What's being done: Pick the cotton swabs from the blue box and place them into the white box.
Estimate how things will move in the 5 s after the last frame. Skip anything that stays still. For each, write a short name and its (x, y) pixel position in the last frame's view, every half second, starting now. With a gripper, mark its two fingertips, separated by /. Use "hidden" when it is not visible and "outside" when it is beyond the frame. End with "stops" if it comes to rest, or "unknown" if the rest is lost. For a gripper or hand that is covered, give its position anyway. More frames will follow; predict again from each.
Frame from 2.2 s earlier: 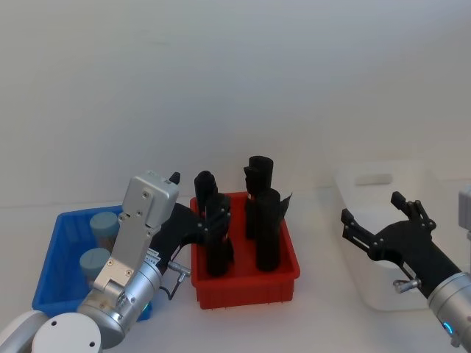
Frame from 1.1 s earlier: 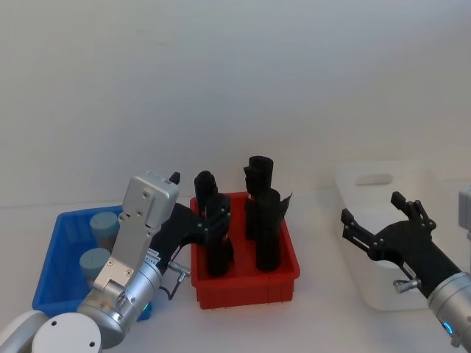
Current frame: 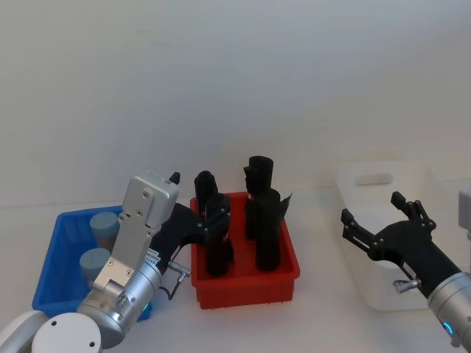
robot's left gripper: (176, 179)/(224, 201) (172, 178)/(220, 198) (144, 182)/(192, 195) (110, 197)/(156, 205) (85, 219)/(132, 223) (78, 235)/(124, 239) (78, 246)/(122, 249) (74, 252)/(118, 254) (69, 255)/(113, 258) (77, 256)/(111, 257) (85, 255)/(113, 256)

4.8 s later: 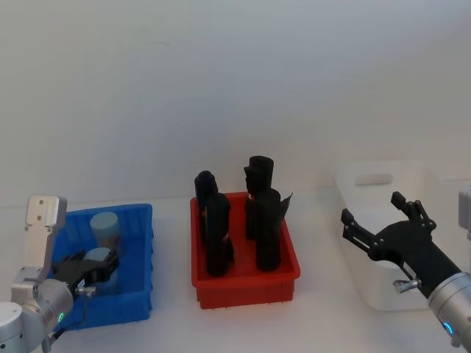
cotton swab jar with light blue lid: (102, 271) (105, 267) (109, 230) (125, 197) (151, 180) (175, 177) (199, 174) (202, 174) stops
robot's left gripper: (84, 256)/(111, 256) (86, 248)/(114, 249) (90, 209)/(118, 213) (108, 174)/(138, 182) (135, 155)/(164, 165) (166, 148)/(193, 159) (184, 146)/(210, 157) (189, 145)/(214, 157) stops
robot's right gripper: (345, 213)/(392, 196) (345, 213)/(392, 196) (345, 213)/(392, 196) (345, 213)/(392, 196) (345, 213)/(392, 196) (345, 213)/(392, 196) (345, 213)/(392, 196) (329, 216)/(375, 194) (297, 217)/(338, 190) (271, 208)/(308, 180) (243, 199)/(276, 169)

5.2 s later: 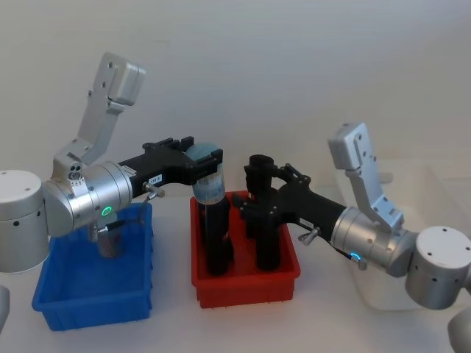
cotton swab jar with light blue lid: (206, 174) (206, 174) (206, 172) (207, 170) (209, 167) (217, 165) (243, 163) (288, 159) (344, 154) (365, 190) (385, 227)
robot's right gripper: (232, 198)/(264, 168) (206, 200)/(235, 168) (192, 194)/(218, 165) (191, 186)/(209, 166) (193, 182)/(211, 162) (198, 180)/(216, 160) (225, 177)/(245, 159) (270, 171)/(292, 155) (326, 163)/(352, 152) (382, 167)/(411, 160) (418, 189)/(449, 185)

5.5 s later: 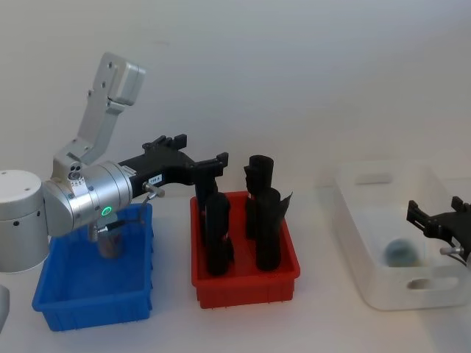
cotton swab jar with light blue lid: (406, 264) (407, 270) (408, 276) stops
robot's left gripper: (184, 142)/(223, 160) (184, 142)/(223, 160) (184, 142)/(223, 160) (184, 143)/(223, 161) (180, 153)/(221, 174) (177, 167)/(222, 189) (176, 178)/(224, 200) stops
robot's right gripper: (412, 205)/(452, 201) (409, 208)/(455, 203) (410, 208)/(456, 203) (410, 207)/(456, 202) (377, 208)/(423, 197) (346, 213)/(393, 196) (345, 213)/(392, 196) (345, 213)/(392, 196) (345, 213)/(392, 196) (345, 213)/(392, 196) (346, 210)/(393, 191)

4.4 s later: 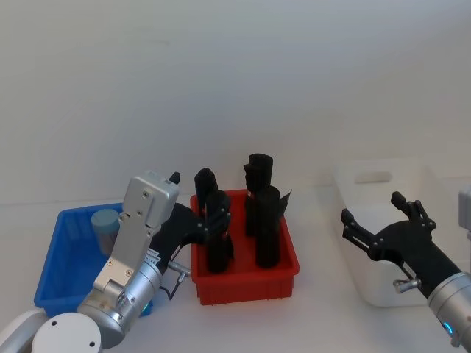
black garbage bag roll: (268, 227) (268, 227) (268, 227) (268, 227) (268, 226) (268, 225) (268, 225) (267, 223) (273, 196) (287, 170) (319, 161)
robot's right gripper: (345, 213)/(392, 196) (345, 211)/(393, 193) (338, 202)/(381, 181) (305, 201)/(340, 178) (271, 208)/(302, 184) (253, 213)/(281, 191) (247, 211)/(269, 193) (250, 205)/(266, 193) (257, 178)/(274, 165) (271, 151)/(290, 138) (306, 139)/(327, 128)

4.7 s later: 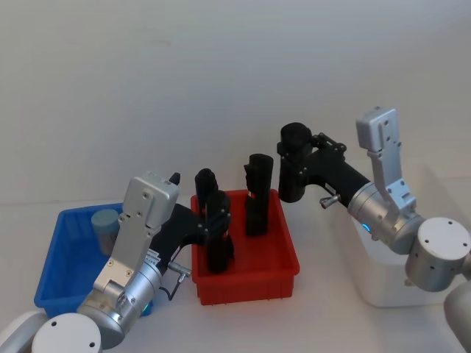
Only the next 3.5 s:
black garbage bag roll: (294, 163) (336, 160) (377, 168) (387, 199) (394, 223) stops
robot's right gripper: (281, 144)/(302, 132) (322, 139)/(345, 129) (364, 146)/(388, 138) (382, 161)/(411, 154) (380, 170)/(423, 159) stops

